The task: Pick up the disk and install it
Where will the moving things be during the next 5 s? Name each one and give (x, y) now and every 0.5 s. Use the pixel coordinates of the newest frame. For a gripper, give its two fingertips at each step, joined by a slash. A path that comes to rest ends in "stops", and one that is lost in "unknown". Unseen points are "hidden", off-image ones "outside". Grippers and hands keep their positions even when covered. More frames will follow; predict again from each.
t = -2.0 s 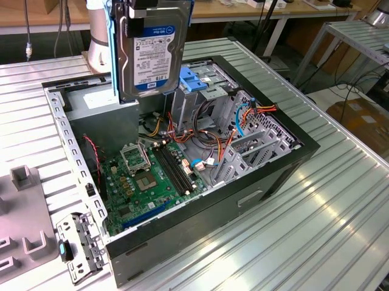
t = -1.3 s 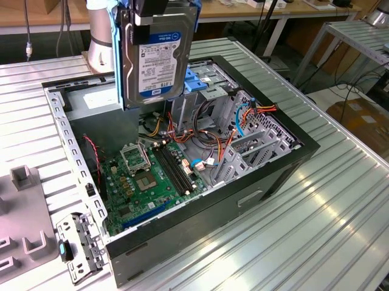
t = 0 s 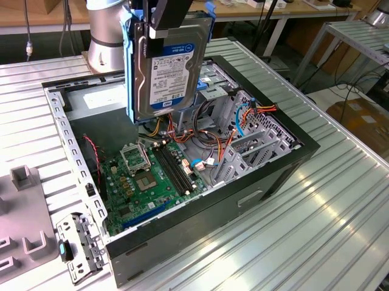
hard disk in blue caddy: (167, 64) (173, 64) (181, 63) (191, 62) (199, 61) (206, 63) (209, 65) (210, 65) (210, 65) (211, 67) (213, 70)
gripper: (146, 45)/(156, 56) (153, 44)/(163, 55) (163, 43)/(173, 54) (173, 42)/(183, 53) (184, 41)/(194, 51) (191, 43)/(202, 53) (194, 46)/(205, 56) (194, 46)/(205, 57) (194, 46)/(205, 57) (196, 48)/(207, 58) (198, 50)/(209, 61)

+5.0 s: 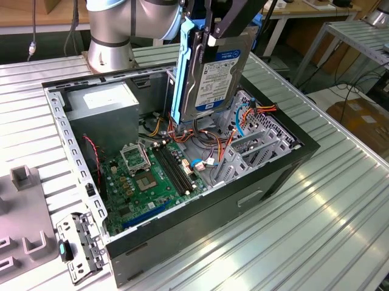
hard disk in blue caddy: (213, 70) (213, 70) (213, 70) (216, 71) (220, 74) (223, 78) (228, 80) (232, 81) (235, 80) (239, 82) (242, 85)
gripper: (198, 50)/(209, 61) (198, 50)/(209, 61) (198, 50)/(209, 61) (199, 51)/(210, 62) (204, 53)/(216, 63) (208, 58)/(220, 69) (214, 61)/(225, 72) (219, 60)/(231, 71) (223, 60)/(235, 70) (225, 60)/(237, 71) (230, 64)/(242, 74)

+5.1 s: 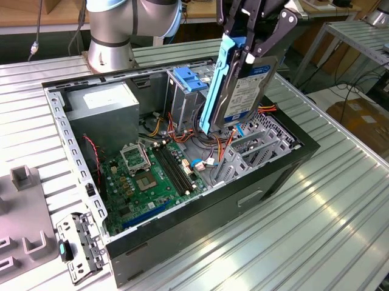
hard disk in blue caddy: (243, 85) (250, 90) (256, 92) (260, 92) (263, 92) (269, 92) (271, 93) (273, 95) (272, 99) (271, 102) (270, 105)
gripper: (231, 65)/(243, 75) (238, 71)/(251, 82) (245, 72)/(257, 83) (249, 72)/(262, 83) (253, 72)/(266, 83) (260, 72)/(272, 82) (263, 72)/(275, 82) (266, 75)/(278, 85) (264, 80)/(276, 89) (265, 83)/(277, 93) (265, 87)/(276, 96)

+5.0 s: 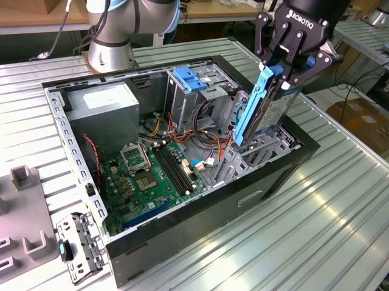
hard disk in blue caddy: (270, 105) (269, 109) (269, 109) (268, 111) (267, 112) (267, 113) (266, 114) (266, 116) (265, 118) (263, 121) (263, 122)
gripper: (265, 87)/(276, 96) (264, 90)/(275, 100) (263, 91)/(274, 101) (263, 92)/(274, 102) (262, 94)/(273, 104) (261, 95)/(273, 105) (261, 96)/(272, 106) (260, 97)/(271, 107) (259, 99)/(270, 109) (258, 103)/(268, 112) (257, 104)/(268, 113)

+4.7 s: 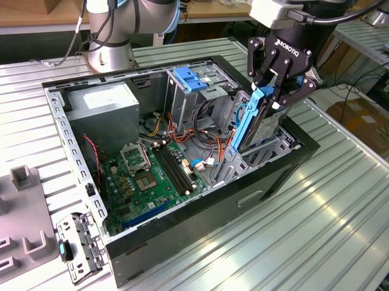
hard disk in blue caddy: (263, 122) (263, 122) (260, 126) (249, 149) (244, 158) stops
gripper: (257, 104)/(268, 113) (257, 104)/(268, 113) (257, 104)/(268, 113) (256, 103)/(269, 114) (255, 104)/(268, 116) (255, 113)/(262, 119) (256, 121)/(256, 121) stops

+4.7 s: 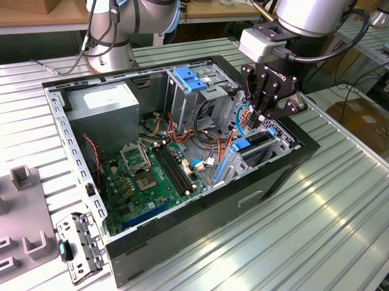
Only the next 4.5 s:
gripper: (255, 124)/(255, 124) (255, 124)/(255, 124) (259, 122)/(259, 122) (264, 120)/(264, 120) (264, 119)/(264, 119) (266, 116)/(266, 116) (266, 115)/(267, 115) (270, 114)/(270, 114) (275, 112)/(275, 112) (279, 110)/(280, 110)

